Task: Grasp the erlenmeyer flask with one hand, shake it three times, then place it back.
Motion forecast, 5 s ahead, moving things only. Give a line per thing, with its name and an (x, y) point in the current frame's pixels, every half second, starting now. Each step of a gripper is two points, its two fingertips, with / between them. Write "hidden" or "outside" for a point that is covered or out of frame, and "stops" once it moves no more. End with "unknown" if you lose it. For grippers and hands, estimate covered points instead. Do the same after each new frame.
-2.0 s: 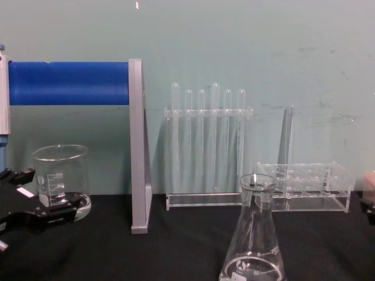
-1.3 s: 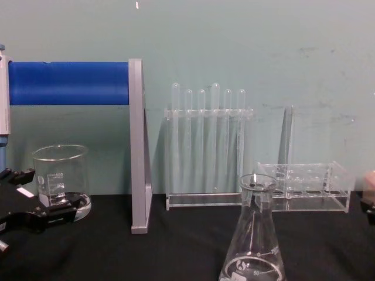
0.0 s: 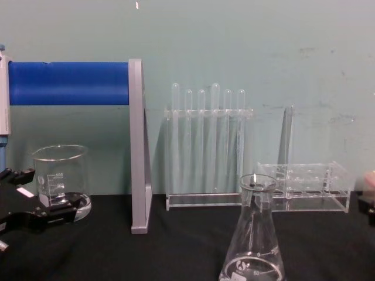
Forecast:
glass erlenmeyer flask: (254, 246) (254, 246) (254, 246) (254, 246) (254, 246) (254, 246) (254, 246) (254, 246) (261, 220) (270, 189) (273, 166)
robot's right gripper: (364, 200)/outside (329, 214)/(371, 190) (294, 228)/(333, 204) (260, 219)/(297, 194) (242, 209)/(279, 186) (232, 206)/(268, 186) (230, 205)/(267, 184) (236, 201)/(261, 187) (242, 194)/(259, 185) (259, 136)/(278, 129) (263, 115)/(282, 108)

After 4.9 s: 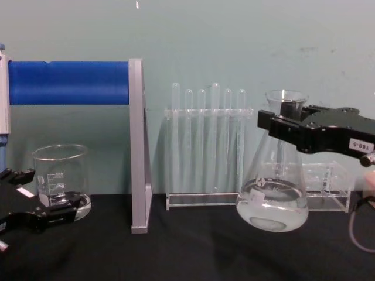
glass erlenmeyer flask: (277, 164) (260, 172) (229, 183) (191, 197) (179, 204) (210, 189) (273, 166) (324, 153) (307, 161) (250, 178) (207, 192)
robot's right gripper: (263, 115)/(282, 108) (259, 118)/(279, 111) (214, 129)/(234, 121) (160, 143)/(183, 133) (140, 150)/(163, 139) (190, 135)/(211, 127) (256, 117)/(277, 111) (320, 104)/(342, 100) (319, 108)/(341, 104) (242, 123)/(263, 117) (177, 141)/(199, 132)

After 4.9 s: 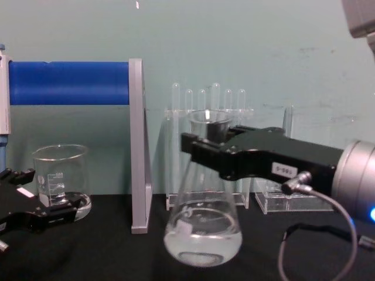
glass erlenmeyer flask: (205, 192) (212, 191) (230, 186) (284, 170) (314, 165) (290, 173) (229, 188) (192, 206) (193, 204) (261, 181) (321, 167)
robot's right gripper: (188, 137)/(209, 129) (158, 150)/(181, 140) (209, 134)/(230, 126) (271, 117)/(291, 112) (312, 116)/(333, 111) (280, 123)/(301, 117) (210, 136)/(230, 128) (164, 152)/(186, 141) (167, 152)/(189, 141) (238, 129)/(258, 121) (310, 120)/(331, 114)

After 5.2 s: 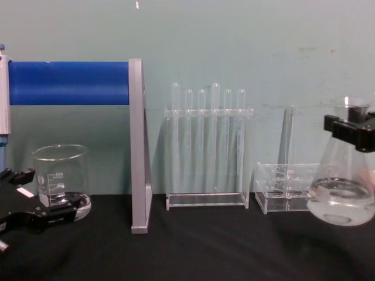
glass erlenmeyer flask: (344, 164) (336, 166) (280, 176) (254, 187) (248, 206) (243, 224) (241, 240) (240, 248) stops
robot's right gripper: (332, 119)/(353, 113) (324, 120)/(345, 115) (260, 126)/(280, 120) (239, 128)/(259, 122) (232, 154)/(252, 146) (227, 173)/(246, 166) (224, 190)/(243, 182) (224, 199)/(243, 191) (224, 200)/(243, 191) (216, 203)/(250, 188) (213, 205)/(254, 186)

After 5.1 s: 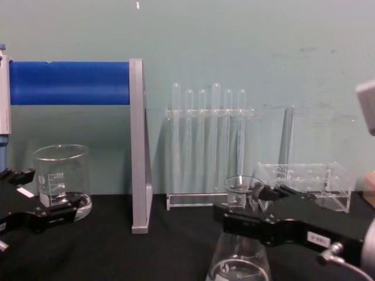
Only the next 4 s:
robot's right gripper: (214, 206)/(255, 187) (246, 225)/(282, 199) (304, 206)/(341, 183) (324, 184)/(370, 165) (324, 197)/(370, 172) stops

